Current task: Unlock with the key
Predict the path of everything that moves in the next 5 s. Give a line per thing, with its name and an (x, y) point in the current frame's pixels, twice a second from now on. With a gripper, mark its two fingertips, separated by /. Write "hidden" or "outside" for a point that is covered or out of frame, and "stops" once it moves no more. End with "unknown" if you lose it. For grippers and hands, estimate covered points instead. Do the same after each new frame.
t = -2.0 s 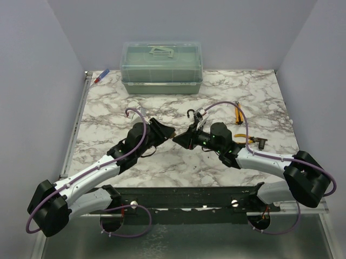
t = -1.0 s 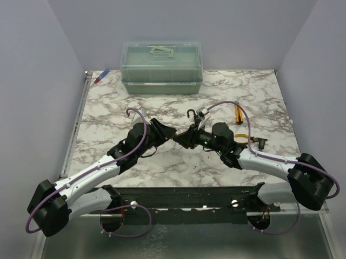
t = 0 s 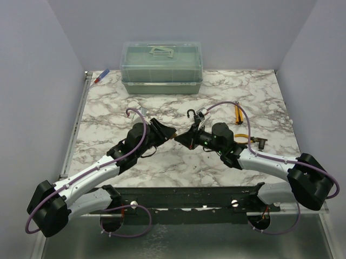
small brass padlock: (173, 134) (173, 134) (173, 134) (173, 134) (173, 132) (172, 129) (172, 126) (172, 126) (172, 129) (173, 131) (172, 129)
robot's left gripper: (170, 132)/(175, 129) (170, 132)/(174, 129) (170, 131)/(174, 129) (170, 131)/(174, 129) (171, 131)/(175, 129) (172, 127)/(176, 126) (172, 125)/(176, 124) (173, 124)/(177, 124) (173, 126)/(176, 125) stops
robot's right gripper: (175, 138)/(175, 138) (174, 139)/(177, 136) (175, 139)/(177, 137) (175, 139)/(175, 139) (175, 139)/(175, 139) (175, 136)/(175, 136) (175, 134)/(175, 134) (175, 134)/(175, 134) (174, 138)/(176, 134) (177, 141)/(182, 132) (173, 134)/(180, 127)

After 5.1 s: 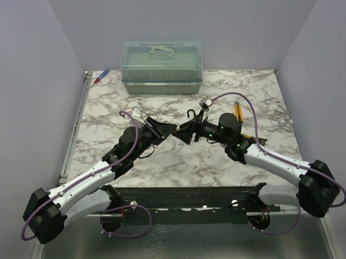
small brass padlock: (172, 128) (171, 126) (170, 126) (173, 128) (173, 133) (173, 135) (175, 135) (177, 134) (179, 134) (180, 134) (182, 135)
robot's left gripper: (172, 128)/(175, 125) (171, 127)/(174, 124) (171, 126)/(174, 123) (163, 128)/(169, 122) (165, 130)/(170, 126) (169, 129)/(172, 127) (171, 131)/(174, 128) (171, 132)/(174, 129) (172, 131)/(176, 127) (175, 131)/(177, 129) (176, 134)/(179, 131)
robot's right gripper: (173, 133)/(179, 126) (171, 131)/(175, 126) (171, 129)/(171, 129) (173, 132)/(174, 131) (174, 136)/(175, 136) (174, 139)/(174, 138) (176, 139)/(177, 138) (178, 137)/(178, 137) (181, 136)/(181, 135) (181, 137)/(181, 136) (183, 138)/(184, 138)

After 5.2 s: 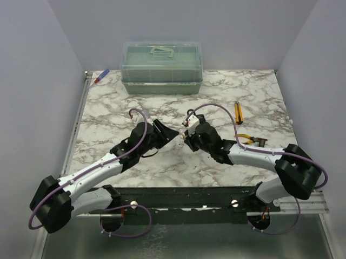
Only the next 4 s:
small brass padlock: (183, 135) hidden hidden hidden hidden hidden hidden (178, 130) (178, 130)
robot's left gripper: (172, 136)/(177, 132) (137, 128)/(148, 124) (116, 135)/(130, 131) (116, 135)/(131, 131) (116, 135)/(130, 131) (115, 136)/(130, 132) (113, 136)/(134, 131) stops
robot's right gripper: (186, 140)/(187, 139) (186, 135)/(187, 134) (183, 130)/(184, 129) (179, 131)/(185, 125) (164, 137)/(173, 130) (172, 131)/(182, 126) (189, 127)/(206, 121) (212, 125)/(229, 122) (217, 125)/(234, 124)

